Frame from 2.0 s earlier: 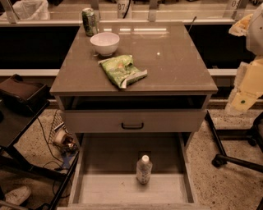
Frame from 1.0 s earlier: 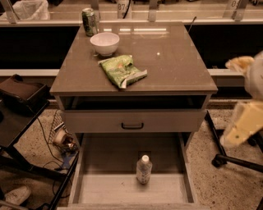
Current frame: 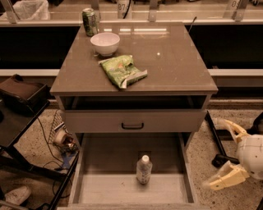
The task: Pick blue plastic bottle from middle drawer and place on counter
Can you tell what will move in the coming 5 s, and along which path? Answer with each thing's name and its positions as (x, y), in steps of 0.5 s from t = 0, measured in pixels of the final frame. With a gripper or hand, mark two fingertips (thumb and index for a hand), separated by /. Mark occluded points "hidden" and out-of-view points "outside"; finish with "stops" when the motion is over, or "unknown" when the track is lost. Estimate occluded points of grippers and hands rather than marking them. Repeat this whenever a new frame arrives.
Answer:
robot gripper: (218, 121)/(204, 185) (205, 128)/(194, 192) (196, 134)/(185, 194) (176, 146)/(167, 201) (164, 150)/(157, 201) (156, 149)/(151, 196) (150, 144)/(145, 187) (148, 148)/(144, 185) (145, 158)/(142, 180) (144, 159)/(141, 179) (143, 160)/(140, 180)

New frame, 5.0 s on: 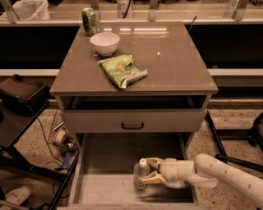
clear plastic bottle: (141, 174) (145, 162) (148, 146) (151, 129) (155, 111) (159, 90) (164, 69) (169, 58) (175, 47) (179, 40) (180, 41)
robot gripper: (143, 160)/(140, 180) (147, 147)/(143, 168) (151, 131)/(147, 152) (156, 112)/(150, 134) (161, 94)/(154, 116) (165, 74)/(159, 95) (170, 55)/(164, 73) (173, 46)/(167, 60) (176, 37)/(170, 48) (178, 32)/(173, 40) (179, 34)/(174, 43)
human hand: outside outside outside outside outside outside outside outside outside (1, 118)/(16, 124) (1, 144)/(12, 147)

